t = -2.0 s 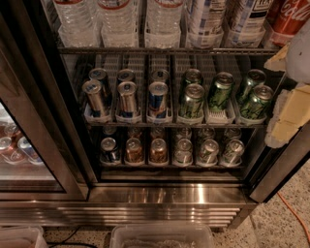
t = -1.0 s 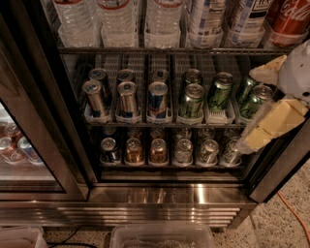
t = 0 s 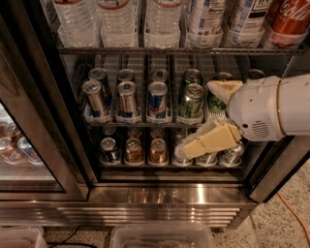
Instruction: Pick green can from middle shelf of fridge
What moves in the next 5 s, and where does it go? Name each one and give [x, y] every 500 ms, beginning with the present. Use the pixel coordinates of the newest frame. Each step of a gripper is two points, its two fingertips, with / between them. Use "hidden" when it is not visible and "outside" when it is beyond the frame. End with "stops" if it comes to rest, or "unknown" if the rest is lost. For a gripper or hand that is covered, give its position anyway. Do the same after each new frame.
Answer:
robot gripper: [176, 154]/[208, 84] [176, 157]/[212, 89] [171, 166]/[217, 100] [174, 153]/[232, 101] [198, 127]/[269, 90] [204, 129]/[277, 95] [197, 131]/[269, 101] [199, 129]/[272, 119] [198, 124]/[270, 121] [198, 124]/[269, 121] [192, 127]/[260, 126]

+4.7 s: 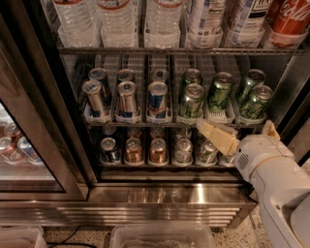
robot gripper: [198, 124]/[269, 122] [186, 131]/[253, 128] [169, 144]/[233, 132] [165, 146]/[229, 131] [161, 148]/[225, 129] [161, 144]/[226, 126] [160, 139]/[228, 123] [160, 134]/[226, 119] [160, 130]/[225, 115] [161, 126]/[221, 111] [166, 122]/[215, 108]

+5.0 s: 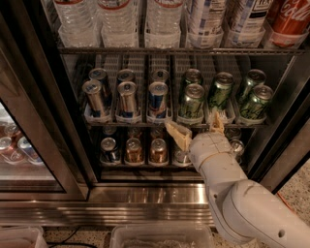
robot gripper: [166, 122]/[215, 108] [164, 122]/[217, 109] [162, 123]/[219, 109] [163, 121]/[218, 107] [169, 111]/[211, 102] [171, 108]/[212, 99] [172, 105]/[213, 97] [170, 104]/[209, 95] [173, 102]/[207, 96] [176, 101]/[206, 97] [176, 101]/[206, 97]

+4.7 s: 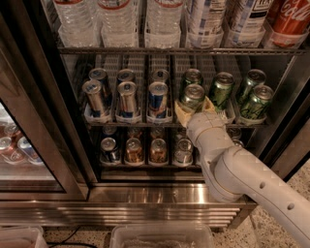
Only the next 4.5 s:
green can: [192, 101] [192, 101] [191, 100] [191, 98] [184, 93] [174, 85] [165, 77] [156, 85] [149, 96] [145, 103]
green can: [190, 86] [190, 86] [190, 86] [190, 87] [190, 90] [191, 95] [191, 101] hidden hidden [191, 101]
robot gripper: [176, 101]/[206, 97] [176, 101]/[206, 97] [175, 100]/[206, 95] [174, 99]/[206, 92] [167, 96]/[199, 86] [156, 93]/[188, 77] [145, 90]/[177, 69] [138, 99]/[168, 75] [132, 111]/[161, 84] [127, 120]/[156, 90]

